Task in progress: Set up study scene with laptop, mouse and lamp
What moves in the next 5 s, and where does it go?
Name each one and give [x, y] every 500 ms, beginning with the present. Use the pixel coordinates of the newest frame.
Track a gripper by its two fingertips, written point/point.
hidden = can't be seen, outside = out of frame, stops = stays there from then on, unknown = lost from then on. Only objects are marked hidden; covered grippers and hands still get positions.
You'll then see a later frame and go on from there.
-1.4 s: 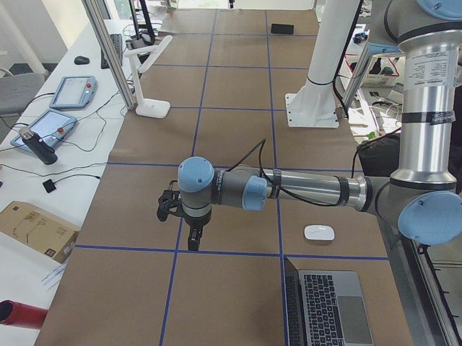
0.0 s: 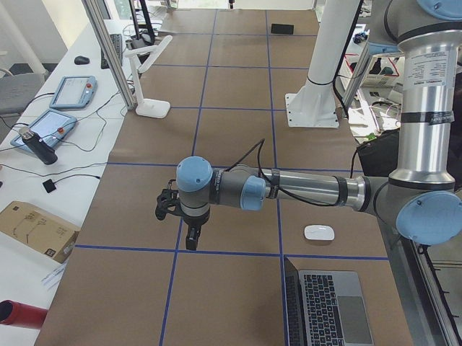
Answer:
robot's left gripper: [194, 245]/[200, 220] [194, 248]/[199, 222] [200, 266]/[201, 239] [217, 290]/[204, 262] [264, 296]/[235, 281] [289, 300]/[257, 292] [294, 304]/[262, 299] [297, 308]/[266, 303] [299, 308]/[268, 305] [297, 308]/[271, 305] [295, 303]/[288, 302]

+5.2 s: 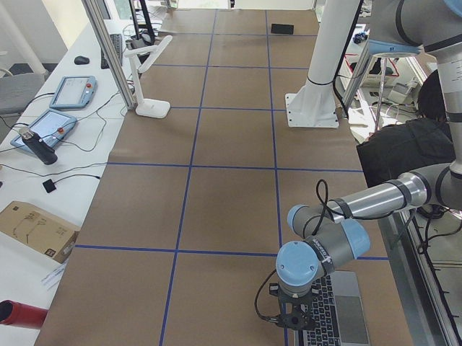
grey laptop: [324, 309] [308, 300] [290, 288] [255, 249] [236, 205] [235, 156] [233, 140] [231, 131] [228, 123] [225, 122] [222, 122]
robot's left gripper: [295, 297]/[291, 297] [291, 276]/[290, 276] [268, 251]/[266, 251] [234, 210]/[232, 210] [210, 153]/[209, 153] [218, 111]/[217, 111] [218, 94]/[217, 94] [211, 87]/[210, 87] [206, 87]/[205, 87] [202, 91]/[201, 91] [194, 94]/[193, 95]

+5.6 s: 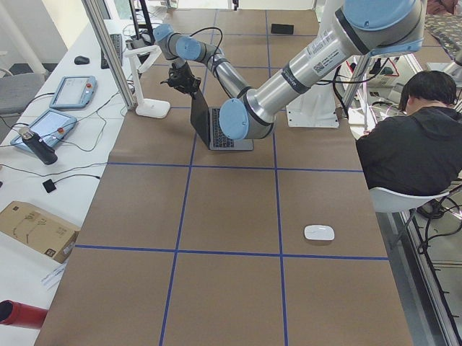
robot's left gripper: [195, 99]/[195, 99] [196, 99]/[196, 99] [197, 99]/[196, 99] [202, 99]/[189, 100] [201, 97]/[183, 96] [205, 106]/[189, 101] [212, 122]/[201, 111] [212, 129]/[208, 115] [212, 132]/[210, 119] stops
robot's right gripper: [236, 10]/[238, 7] [236, 10]/[238, 7] [236, 10]/[238, 7] [235, 10]/[237, 7] [235, 10]/[237, 7] [237, 10]/[238, 7] [251, 13]/[250, 10] [266, 17]/[263, 16] [271, 19]/[267, 19] [268, 21]/[263, 21] [268, 22]/[263, 23]

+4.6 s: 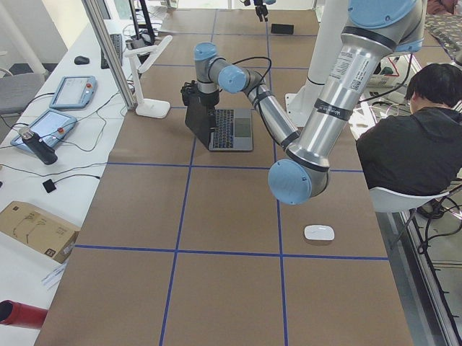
black mouse pad: [282, 29] [282, 29] [282, 29] [282, 29] [282, 29] [282, 29] [282, 29] [281, 29] [274, 26] [263, 21] [256, 22]
robot's left gripper: [212, 132]/[211, 118] [213, 131]/[211, 117] [213, 131]/[211, 117] [212, 130]/[211, 116] [213, 130]/[211, 116] [211, 131]/[210, 117] [211, 131]/[209, 117] [211, 131]/[209, 117] [210, 132]/[209, 118] [213, 141]/[215, 127] [210, 158]/[215, 144]
robot's right gripper: [267, 22]/[263, 22] [268, 23]/[264, 23] [272, 24]/[267, 24] [275, 25]/[270, 25] [277, 25]/[273, 26] [277, 26]/[273, 26] [278, 27]/[275, 28] [276, 28]/[276, 28] [273, 20]/[273, 20] [261, 13]/[261, 13] [250, 12]/[250, 12]

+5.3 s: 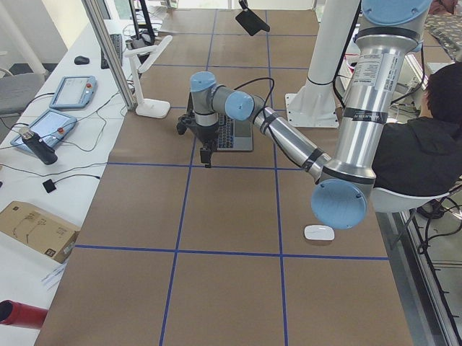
black mouse pad: [252, 22] [250, 37] [248, 51] [244, 64] [239, 76] [236, 82] [235, 85] [235, 88] stops
robot's left gripper: [208, 167]/[214, 152] [202, 181]/[209, 165] [198, 187]/[206, 171] [197, 191]/[204, 174] [196, 193]/[204, 176] [194, 196]/[202, 179] stops
robot's right gripper: [249, 15]/[249, 15] [245, 23]/[245, 23] [244, 44]/[244, 44] [240, 60]/[240, 60] [232, 70]/[232, 70] [227, 82]/[227, 82] [225, 88]/[225, 88] [224, 89]/[224, 88] [224, 89]/[224, 89] [222, 91]/[224, 87] [214, 88]/[218, 82]

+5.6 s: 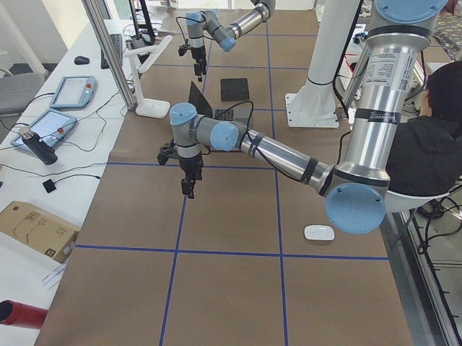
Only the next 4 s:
robot's left gripper: [192, 198]/[199, 181] [209, 224]/[216, 205] [238, 248]/[239, 225] [265, 248]/[262, 226] [293, 249]/[289, 227] [307, 244]/[304, 223] [317, 239]/[315, 219] [320, 240]/[319, 220] [321, 243]/[320, 223]
robot's right gripper: [200, 81]/[204, 75] [194, 63]/[197, 58] [197, 53]/[199, 47] [208, 47]/[209, 41] [218, 42]/[219, 36] [225, 41]/[226, 34] stops

